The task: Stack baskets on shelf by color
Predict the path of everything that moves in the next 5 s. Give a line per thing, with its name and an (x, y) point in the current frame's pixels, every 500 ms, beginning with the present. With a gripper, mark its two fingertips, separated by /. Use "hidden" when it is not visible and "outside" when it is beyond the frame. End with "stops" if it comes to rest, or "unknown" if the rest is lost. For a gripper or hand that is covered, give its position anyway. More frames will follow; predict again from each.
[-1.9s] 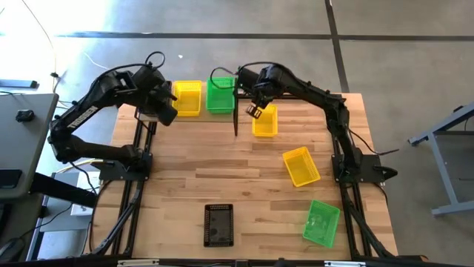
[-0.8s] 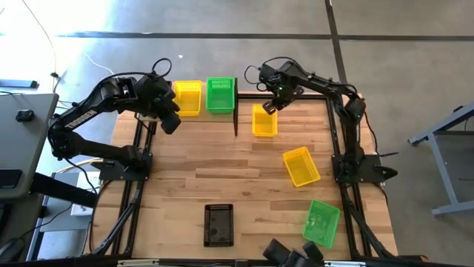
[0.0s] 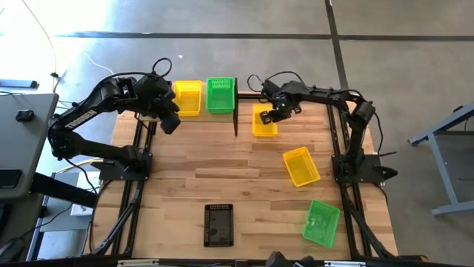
yellow plastic basket: (264, 120) (267, 122) (266, 125) (259, 130) (244, 137) (230, 144) (224, 154) (224, 166) (227, 170) stops
robot's left gripper: (174, 110)/(178, 115) (174, 110)/(177, 116) (174, 110)/(177, 116) (178, 117)/(180, 124) (180, 127)/(181, 134) stops
robot's right gripper: (275, 122)/(278, 121) (276, 124)/(276, 124) (278, 119)/(278, 119) (274, 132)/(274, 132) (259, 143)/(259, 143) (241, 142)/(241, 142) (233, 156)/(233, 156) (235, 166)/(235, 166) (238, 170)/(238, 170) (236, 168)/(240, 168) (243, 161)/(247, 161)

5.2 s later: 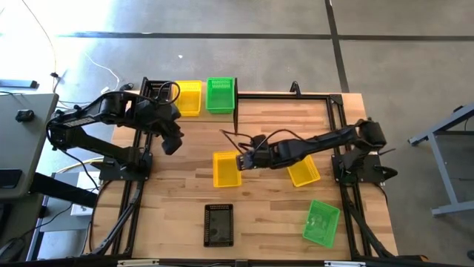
yellow plastic basket: (227, 169) (227, 169) (227, 169) (227, 169) (227, 169) (227, 169) (227, 170) (225, 173) (224, 168) (217, 145) (202, 112)
robot's left gripper: (180, 129)/(184, 135) (180, 125)/(185, 129) (189, 134)/(195, 138) (201, 153)/(207, 155) (210, 166)/(216, 168) (212, 169)/(218, 171) (209, 172)/(215, 173) (212, 173)/(212, 173) (212, 172)/(213, 172) (205, 151)/(205, 151) (190, 114)/(190, 114)
robot's right gripper: (245, 156)/(249, 155) (259, 129)/(263, 127) (282, 106)/(286, 103) (295, 100)/(298, 96) (299, 107)/(302, 103) (300, 110)/(303, 106) stops

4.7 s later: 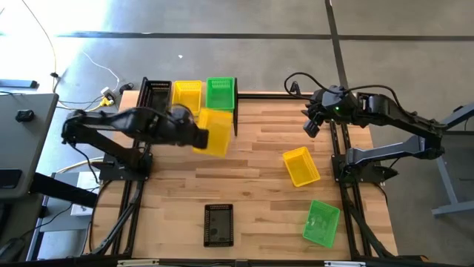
yellow plastic basket: (213, 132) (196, 99) (186, 87) (185, 90) (187, 92) (188, 94) stops
robot's left gripper: (200, 135)/(200, 135) (183, 103)/(183, 103) (172, 92)/(172, 92) (172, 94)/(172, 94) (175, 96)/(176, 96) (173, 95)/(176, 95) (174, 85)/(179, 85) (189, 92)/(192, 95) (199, 106)/(201, 110) (199, 106)/(201, 111) (196, 114)/(198, 119)
robot's right gripper: (302, 111)/(305, 107) (302, 111)/(305, 107) (302, 111)/(305, 107) (302, 110)/(305, 107) (302, 110)/(305, 107) (302, 110)/(305, 107) (302, 115)/(305, 111) (300, 137)/(303, 134) (301, 170)/(304, 166) (311, 200)/(313, 196) (319, 229)/(321, 221)

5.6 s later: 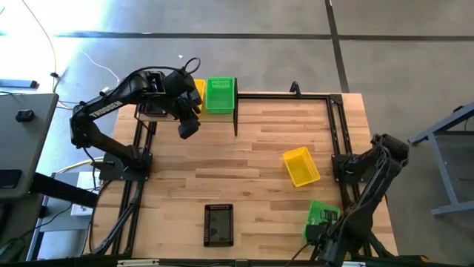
green plastic basket: (321, 223) (321, 223) (321, 223) (307, 213) (294, 202) (275, 181) (259, 145) (245, 112) (234, 85) (227, 70) (223, 77)
robot's left gripper: (198, 120)/(200, 125) (198, 120)/(200, 125) (194, 122)/(196, 127) (188, 126)/(189, 131) (185, 126)/(187, 131) (182, 124)/(184, 130) stops
robot's right gripper: (321, 248)/(321, 239) (319, 247)/(319, 239) (320, 245)/(321, 238) (319, 246)/(319, 246) (305, 239)/(305, 239) (272, 203)/(272, 203) (258, 167)/(258, 167) (248, 133)/(248, 133) (234, 109)/(234, 109) (231, 89)/(231, 89) (226, 102)/(226, 102)

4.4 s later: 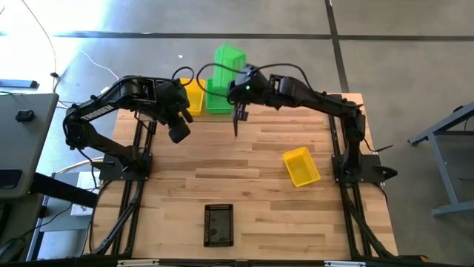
green plastic basket: (229, 68) (223, 76) (222, 80) (221, 83) (222, 85) (222, 86) (219, 92) stops
robot's left gripper: (182, 122)/(185, 127) (182, 122)/(185, 127) (182, 122)/(185, 127) (182, 122)/(185, 127) (182, 122)/(185, 127) (182, 122)/(185, 127) (182, 122)/(185, 127) (182, 122)/(185, 127) (182, 136)/(184, 141) (182, 151)/(183, 157) (186, 160)/(187, 165)
robot's right gripper: (231, 91)/(231, 91) (226, 98)/(226, 98) (225, 104)/(225, 104) (227, 105)/(227, 105) (227, 106)/(227, 106) (228, 103)/(228, 102) (227, 103)/(228, 99) (231, 101)/(233, 97) (245, 110)/(248, 106) (255, 130)/(258, 126) (265, 148)/(267, 143)

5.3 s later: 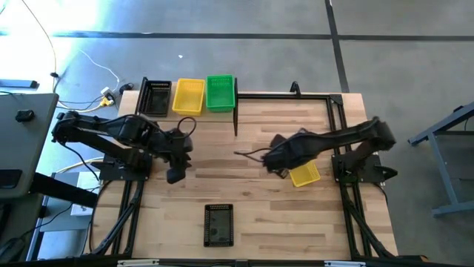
yellow plastic basket: (301, 166) (301, 166) (301, 166) (300, 166) (292, 165) (272, 164) (252, 162) (237, 156) (229, 151) (223, 148) (221, 145)
robot's left gripper: (190, 160)/(191, 166) (201, 158)/(202, 164) (207, 156)/(208, 162) (207, 156)/(208, 162) (209, 153)/(210, 159) (217, 158)/(217, 164) (219, 166)/(218, 173) (219, 171)/(218, 177) (220, 169)/(219, 176) (217, 165)/(215, 171) (213, 161)/(212, 163)
robot's right gripper: (287, 153)/(290, 149) (306, 154)/(310, 151) (309, 157)/(313, 156) (309, 162)/(313, 160) (306, 161)/(306, 161) (287, 154)/(287, 154) (263, 158)/(263, 158) (247, 155)/(247, 155) (241, 149)/(241, 149) (233, 149)/(233, 149) (230, 150)/(230, 150)

